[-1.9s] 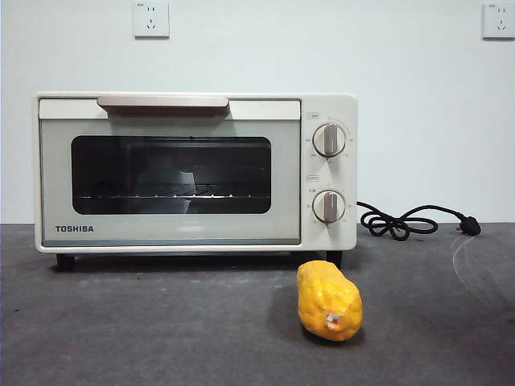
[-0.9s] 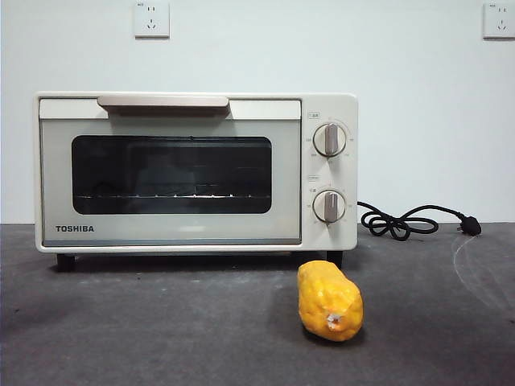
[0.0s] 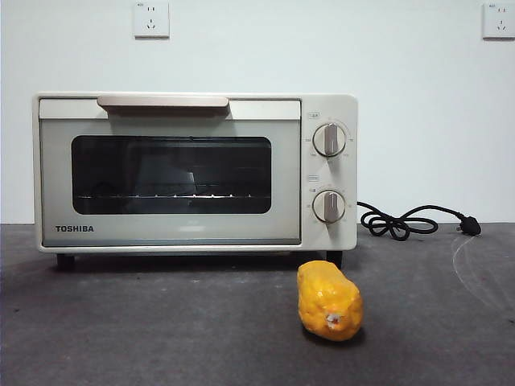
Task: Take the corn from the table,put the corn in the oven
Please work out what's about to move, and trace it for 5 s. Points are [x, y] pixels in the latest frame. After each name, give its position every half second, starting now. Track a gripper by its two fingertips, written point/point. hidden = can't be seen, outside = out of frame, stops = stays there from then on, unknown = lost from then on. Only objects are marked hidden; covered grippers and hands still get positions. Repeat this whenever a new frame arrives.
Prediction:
yellow corn cob: [328, 300] [328, 300] [328, 300] [328, 300] [328, 300] [321, 304] [246, 220] hidden hidden hidden hidden
left gripper: outside outside outside outside outside outside [17, 9]/[22, 3] outside outside [169, 49]/[172, 43] [177, 90]/[181, 84]
right gripper: outside [360, 3]/[443, 32] [277, 120]/[365, 162] [271, 227]/[365, 240] [278, 286]/[369, 286] [288, 297]/[336, 289] [217, 211]/[266, 203] outside outside outside outside

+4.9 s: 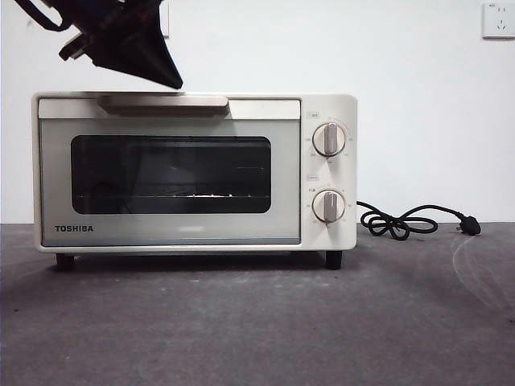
yellow corn cob: hidden hidden hidden hidden hidden [107, 33] [140, 134] [191, 164] [199, 182] [182, 187] [180, 187]
oven door with glass window: [171, 171] [170, 172] [166, 193] [162, 224] [161, 262] stops
left gripper: [178, 88]/[182, 83] [169, 100]/[173, 96] [149, 102]/[154, 98] [136, 104]/[142, 100] outside outside outside outside outside outside outside
right gripper: outside outside outside outside outside outside [129, 143]/[149, 127] [184, 174]/[198, 158] [184, 191]/[201, 171] [126, 179]/[163, 144] [86, 53]/[141, 29]

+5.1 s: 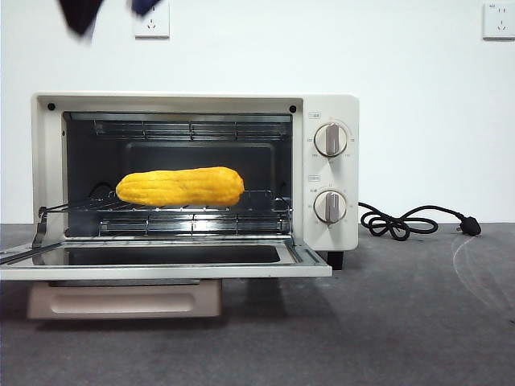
yellow corn cob: [180, 187] [180, 187] [180, 187] [180, 187] [180, 187] [180, 187] [185, 173] [191, 178] stops
oven door with glass window: [161, 262] [161, 262] [161, 262] [161, 262] [161, 262] [161, 261] [164, 214] [171, 171] stops
left gripper: outside outside [58, 18]/[64, 13] outside outside outside outside [33, 128]/[36, 124] [39, 104]/[43, 99] [39, 105]/[42, 101] [45, 35]/[49, 31]

